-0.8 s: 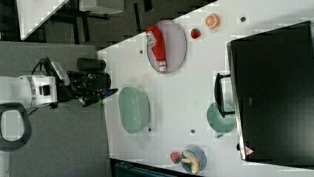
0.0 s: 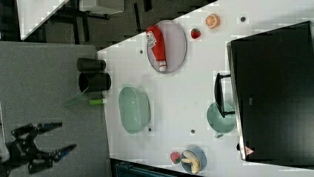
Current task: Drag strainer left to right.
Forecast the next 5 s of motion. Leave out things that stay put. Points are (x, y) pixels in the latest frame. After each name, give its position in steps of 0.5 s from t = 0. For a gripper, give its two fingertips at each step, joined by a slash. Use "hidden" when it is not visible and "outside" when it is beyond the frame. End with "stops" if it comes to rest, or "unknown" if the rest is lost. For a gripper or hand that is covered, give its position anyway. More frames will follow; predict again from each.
green oval strainer: (134, 110) (134, 110) (134, 110) (134, 110) (134, 110) (135, 110) (140, 110) (152, 108) (164, 105) (174, 104) (181, 104)
black robot gripper: (62, 124)/(76, 145) (90, 120)/(98, 137) (112, 116)/(116, 132) (127, 111)/(130, 127) (139, 107)/(141, 124) (139, 107)/(141, 124) (145, 104)/(147, 122) (158, 100)/(160, 120) (172, 96)/(173, 118) (183, 93)/(184, 116) (192, 92)/(193, 116)

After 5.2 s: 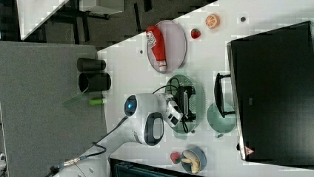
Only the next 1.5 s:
black robot gripper: (196, 92)/(196, 116) (177, 94)/(182, 115) (147, 99)/(156, 120) (121, 104)/(130, 127)

